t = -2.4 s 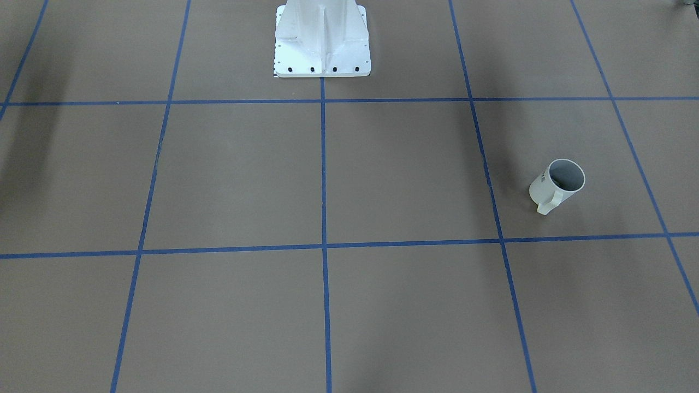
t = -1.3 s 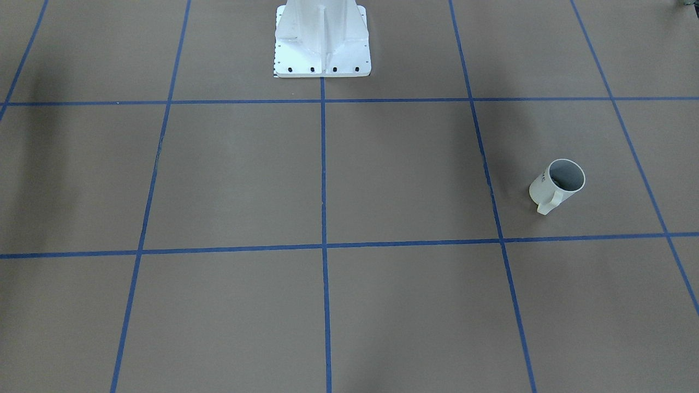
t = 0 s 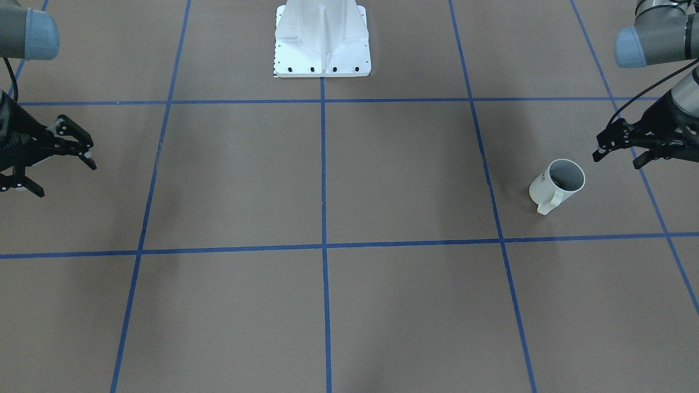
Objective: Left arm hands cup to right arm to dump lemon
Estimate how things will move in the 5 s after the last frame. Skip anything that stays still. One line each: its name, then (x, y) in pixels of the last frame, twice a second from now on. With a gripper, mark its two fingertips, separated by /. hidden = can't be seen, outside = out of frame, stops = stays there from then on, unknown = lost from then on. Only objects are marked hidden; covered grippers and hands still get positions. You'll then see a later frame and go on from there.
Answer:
white mug: (557, 186) (557, 186) (557, 186) (548, 187) (539, 188) (530, 190) (467, 200) (404, 210) (353, 201) (319, 171) (308, 155)
lemon slices: hidden hidden hidden hidden hidden hidden hidden hidden hidden (316, 168) (305, 151)
robot's left gripper: (634, 167)/(596, 160) (615, 176)/(577, 171) (600, 180)/(569, 175) (581, 180)/(580, 179) (576, 171)/(575, 171) (556, 175)/(554, 175) (508, 199)/(507, 200) (430, 207)/(430, 208) (367, 175)/(366, 176) (341, 148)/(341, 149) (331, 133)/(330, 134)
robot's right gripper: (92, 168)/(44, 193) (105, 168)/(57, 193) (106, 168)/(58, 193) (106, 168)/(59, 193) (115, 173)/(69, 201) (159, 187)/(115, 218) (230, 179)/(190, 213) (294, 164)/(256, 191) (317, 151)/(280, 172) stops

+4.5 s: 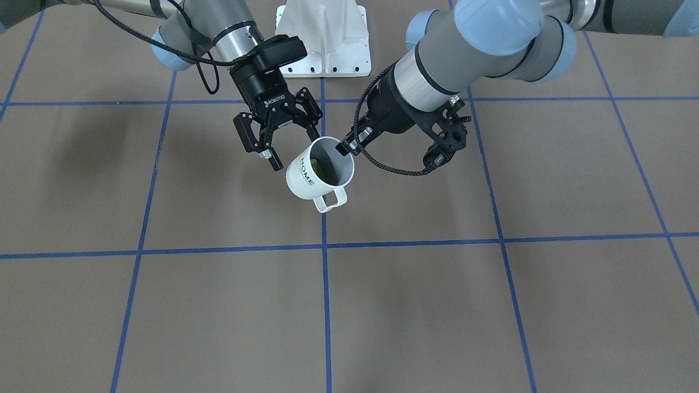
white mug: (320, 172) (309, 156) (305, 152) (301, 151) (289, 155) (266, 168) (192, 186) (99, 205) hidden hidden hidden
lemon slices: (317, 169) (306, 153) (301, 149) (297, 147) (286, 151) (263, 168) (191, 184) (103, 200) hidden hidden hidden
robot's left gripper: (343, 150)/(342, 151) (331, 134)/(330, 135) (326, 126)/(325, 127) (328, 121)/(322, 126) (387, 123)/(356, 140) (476, 172)/(441, 180) (554, 205)/(514, 200) (661, 206)/(614, 191) (680, 202)/(632, 185) stops
robot's right gripper: (319, 149)/(281, 169) (320, 149)/(282, 168) (320, 148)/(282, 168) (316, 152)/(283, 170) (312, 155)/(278, 173) (290, 168)/(252, 185) (236, 195)/(190, 215) (138, 201)/(84, 220) (44, 183)/outside outside outside

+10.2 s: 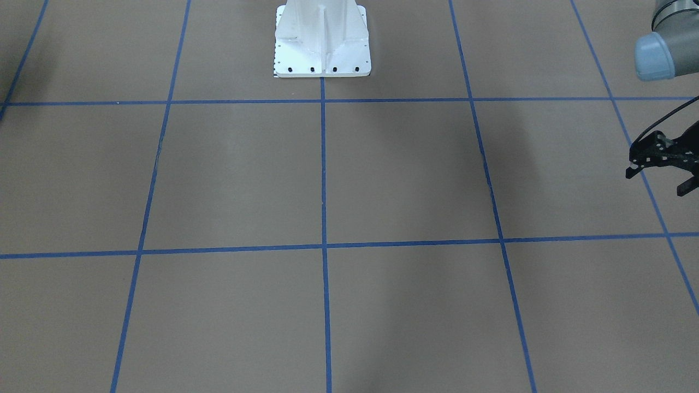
white mug: hidden hidden hidden hidden (19, 156) (90, 184) (178, 218) (249, 236) (307, 243) (321, 234) (331, 223)
robot's left gripper: (676, 193)/(629, 176) (676, 191)/(629, 175) (676, 188)/(630, 172) (676, 188)/(630, 173) (675, 188)/(629, 173) (671, 189)/(625, 176) (633, 192)/(590, 186) (571, 190)/(534, 194) (499, 192)/(464, 205) (430, 193)/(394, 210) (409, 192)/(372, 210)
robot's right gripper: outside outside outside outside (19, 131)/outside (116, 178)/(89, 203) (213, 209)/(178, 232) (277, 232)/(239, 252) (323, 240)/(286, 257) (344, 225)/(309, 241) (352, 216)/(317, 232)

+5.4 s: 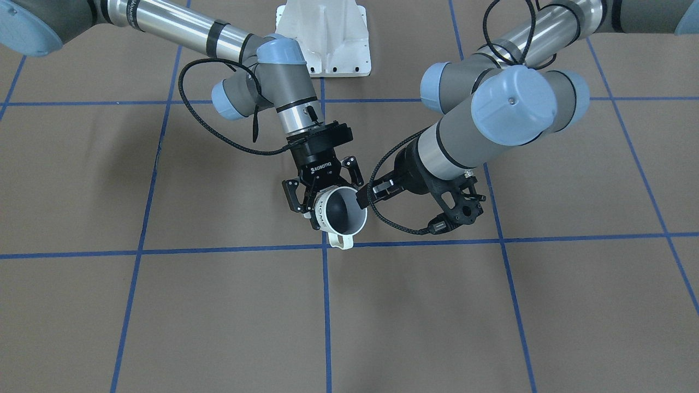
robot's left gripper: (390, 191)/(361, 203) (375, 192)/(359, 198) (374, 192)/(358, 198) (373, 194)/(359, 200) (370, 195)/(356, 200) (366, 195)/(353, 200) (364, 195)/(353, 199) (359, 197)/(357, 197) stops
robot's right gripper: (354, 215)/(319, 230) (355, 214)/(319, 230) (355, 211)/(320, 226) (354, 209)/(319, 223) (352, 209)/(318, 223) (351, 209)/(317, 223) (351, 208)/(318, 222) (350, 208)/(317, 222) (348, 204)/(310, 220) (347, 188)/(309, 203) (344, 155)/(306, 171)

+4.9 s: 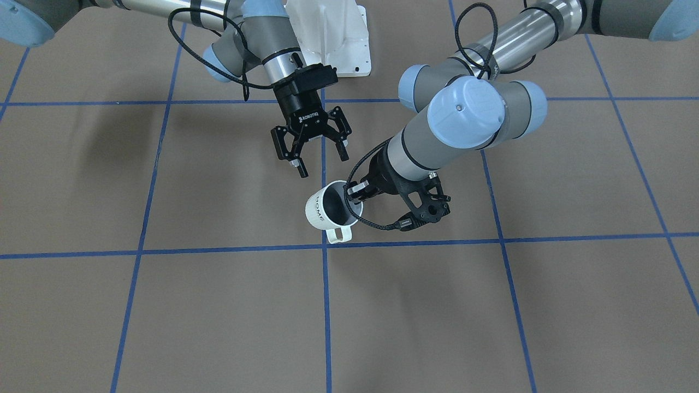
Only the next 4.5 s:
white mug: (333, 210) (337, 211) (340, 212) (376, 205) (445, 195) (500, 187) (533, 181) stops
robot's left gripper: (357, 199)/(356, 200) (358, 200)/(357, 200) (364, 201)/(362, 201) (390, 195)/(388, 195) (470, 187)/(469, 187) (538, 180)/(537, 180) (560, 176)/(558, 176) (565, 176)/(556, 176) (605, 176)/(570, 172) (689, 170)/(644, 161)
robot's right gripper: (344, 163)/(307, 179) (334, 152)/(296, 170) (294, 181)/(251, 204) (224, 209)/(175, 229) (137, 210)/(83, 226) (22, 206)/outside outside outside outside outside

